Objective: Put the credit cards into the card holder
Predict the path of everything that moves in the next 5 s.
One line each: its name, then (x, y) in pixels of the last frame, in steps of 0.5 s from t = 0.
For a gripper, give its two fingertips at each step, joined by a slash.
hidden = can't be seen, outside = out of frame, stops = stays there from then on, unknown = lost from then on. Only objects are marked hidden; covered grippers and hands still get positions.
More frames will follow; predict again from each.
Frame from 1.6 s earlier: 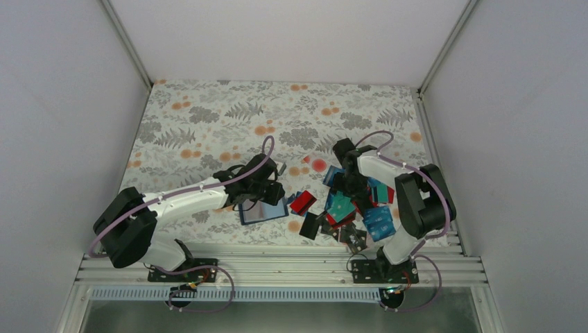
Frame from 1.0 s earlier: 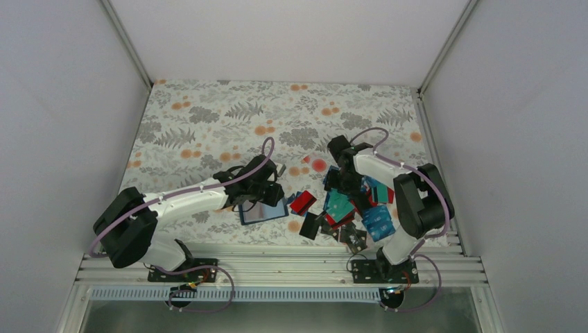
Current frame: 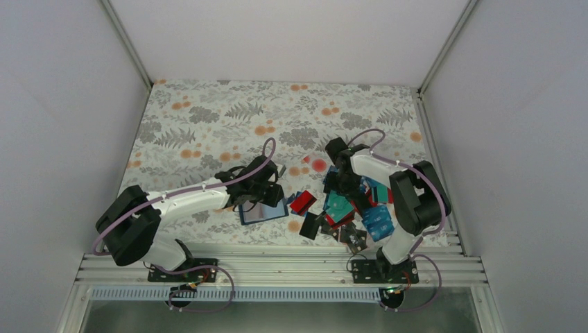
teal credit card: hidden hidden (329, 187) (319, 178) (317, 175) (310, 160) (304, 134) (305, 135) (306, 139) (301, 149) (279, 188)
robot's left gripper: (279, 194)/(283, 195) (279, 194)/(283, 195) (281, 192)/(285, 193) (301, 184)/(308, 185) (311, 181)/(312, 181) (306, 168)/(306, 168) (299, 148)/(299, 148) (302, 146)/(302, 146) (302, 148)/(302, 148) (268, 162)/(274, 162) (234, 189)/(241, 188)
robot's right gripper: (329, 194)/(347, 198) (330, 193)/(345, 196) (323, 181)/(338, 185) (312, 171)/(325, 176) (310, 169)/(323, 174) (310, 148)/(334, 157) (311, 138)/(322, 142) (311, 140)/(313, 139) (312, 141)/(312, 141) (306, 155)/(306, 155) (282, 191)/(283, 191)

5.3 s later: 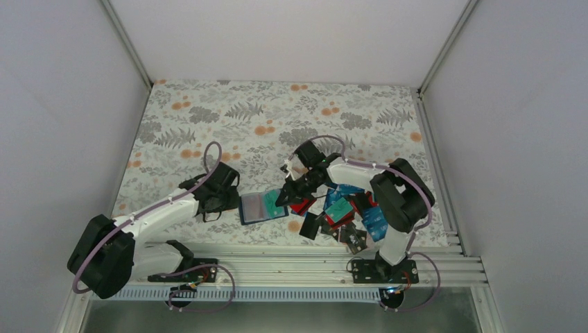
teal credit card: (274, 202) (271, 206) (268, 206) (265, 204) (262, 204) (261, 204) (262, 202) (266, 201) (267, 198) (264, 197) (259, 198)
robot's left gripper: (228, 201)/(235, 200) (231, 206)/(238, 204) (235, 205)/(241, 203) (236, 204)/(242, 202) (237, 204)/(242, 202) (238, 204)/(243, 202) (238, 204)/(243, 202) (239, 203)/(244, 202) stops
robot's right gripper: (277, 205)/(277, 205) (273, 209)/(274, 209) (271, 208)/(272, 208) (268, 206)/(269, 206) (265, 206)/(266, 206) (264, 206)/(264, 206) (266, 204)/(266, 204) (270, 206)/(271, 206) (268, 200)/(269, 201) (266, 200)/(266, 200) (262, 201)/(263, 202)

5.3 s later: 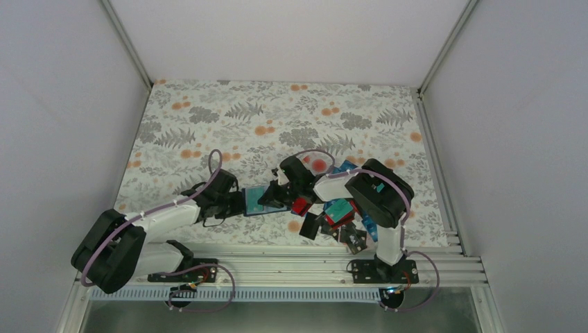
black credit card: (354, 238) (354, 238) (354, 238) (354, 238) (354, 238) (354, 238) (345, 242) (334, 247) (325, 251) stops
robot's left gripper: (243, 207)/(245, 206) (243, 207)/(245, 206) (242, 207)/(244, 206) (245, 194)/(252, 194) (303, 194)/(310, 197) (318, 200)/(324, 204) (314, 205)/(319, 209) (310, 203)/(316, 207) stops
robot's right gripper: (259, 202)/(260, 203) (257, 202)/(263, 203) (260, 201)/(273, 202) (291, 185)/(313, 187) (328, 204)/(356, 211) (332, 219)/(361, 226) (333, 228)/(361, 238) (311, 238)/(339, 246) (305, 233)/(333, 238) (319, 246)/(348, 250) (313, 252)/(342, 254)

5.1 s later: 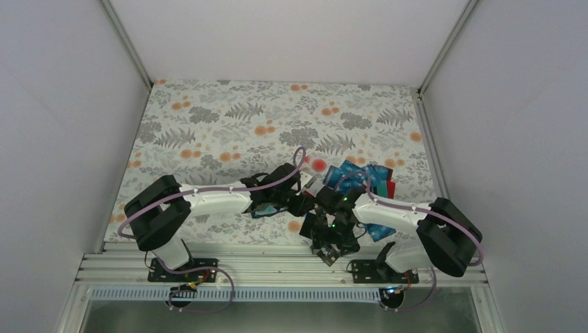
black credit card: (325, 251) (326, 251) (332, 253) (329, 249) (320, 219) (311, 190) (304, 172) (299, 167) (295, 165) (293, 167) (292, 172)
robot's left gripper: (309, 203)/(314, 207) (305, 203)/(311, 206) (304, 203)/(310, 206) (302, 201)/(308, 204) (293, 187)/(300, 189) (296, 179)/(302, 181) (293, 174)/(299, 176) (288, 172)/(294, 174) (287, 169)/(291, 170) (285, 163)/(289, 164) (288, 164)/(289, 164)
robot's right gripper: (313, 253)/(342, 255) (312, 256)/(341, 253) (321, 253)/(339, 251) (321, 247)/(336, 245) (308, 214)/(324, 214) (295, 162)/(309, 165) (291, 158)/(304, 160) (285, 157)/(298, 159) (283, 156)/(295, 157) stops

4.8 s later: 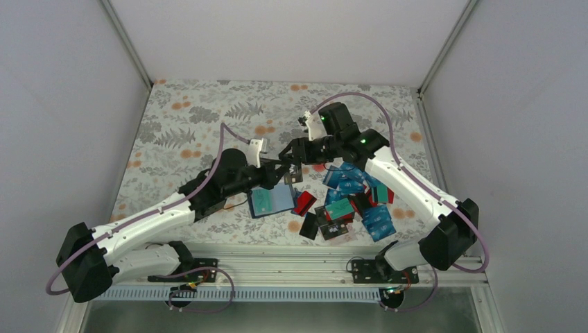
black credit card: (293, 171) (288, 174) (264, 187) (261, 192) (264, 198) (265, 200) (265, 200) (265, 200) (266, 200) (267, 199) (272, 199)
robot's left gripper: (287, 163)/(289, 164) (286, 165)/(287, 165) (256, 185)/(256, 185) (260, 188)/(260, 188) (262, 192)/(262, 192) (262, 195)/(262, 195) (263, 195)/(263, 195) (263, 195)/(263, 195) (263, 194)/(263, 194) (263, 195)/(264, 195) (268, 195)/(268, 195)
robot's right gripper: (280, 156)/(291, 157) (280, 152)/(298, 153) (276, 179)/(291, 180) (280, 192)/(291, 191) (289, 194)/(294, 193) stops

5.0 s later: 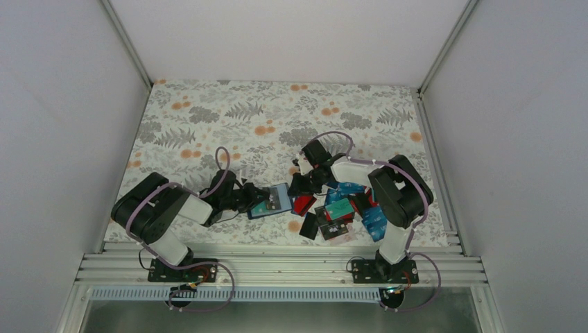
robot's left gripper: (269, 195)/(269, 195) (274, 194)/(274, 194) (273, 196)/(276, 193) (276, 194)/(280, 191) (265, 198)/(279, 192) (266, 194)/(270, 193) (270, 198)/(271, 198) stops

